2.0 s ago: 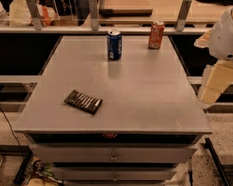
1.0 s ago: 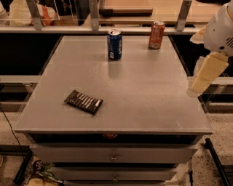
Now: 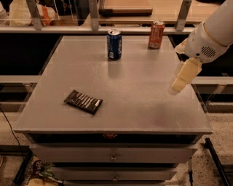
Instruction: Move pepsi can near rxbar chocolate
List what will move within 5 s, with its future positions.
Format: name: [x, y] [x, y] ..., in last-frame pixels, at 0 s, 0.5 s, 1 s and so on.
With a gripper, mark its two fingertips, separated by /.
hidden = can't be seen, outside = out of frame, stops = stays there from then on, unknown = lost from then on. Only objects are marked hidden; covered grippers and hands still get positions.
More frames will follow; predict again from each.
blue pepsi can: [114, 45] [114, 45] [114, 45] [114, 45] [114, 45] [114, 45] [114, 45] [114, 45] [111, 44] [107, 45] [106, 45]
robot gripper with cream fingers: [172, 93]/[175, 49] [151, 86]/[155, 49] [133, 84]/[138, 49] [121, 82]/[130, 51] [114, 78]/[129, 48] [111, 71]/[128, 42] [104, 65]/[122, 38] [100, 61]/[117, 36] [96, 56]/[110, 35] [98, 52]/[106, 39] [100, 50]/[106, 40]

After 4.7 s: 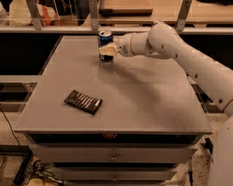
blue pepsi can: [106, 46] [106, 44] [109, 46] [109, 51] [105, 60] [101, 68] [99, 75] [98, 79] stops
robot gripper with cream fingers: [99, 51]/[105, 41] [100, 49]/[106, 40] [102, 52]/[109, 40] [104, 58]/[110, 44] [101, 67]/[107, 51] [98, 76]/[103, 59] [95, 84]/[101, 65] [94, 88]/[100, 69] stops

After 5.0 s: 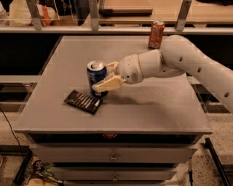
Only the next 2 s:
robot gripper with cream fingers: [93, 88]/[100, 69] [96, 94]/[102, 65] [99, 97]/[104, 62] [106, 99]/[109, 60] [118, 98]/[119, 57]

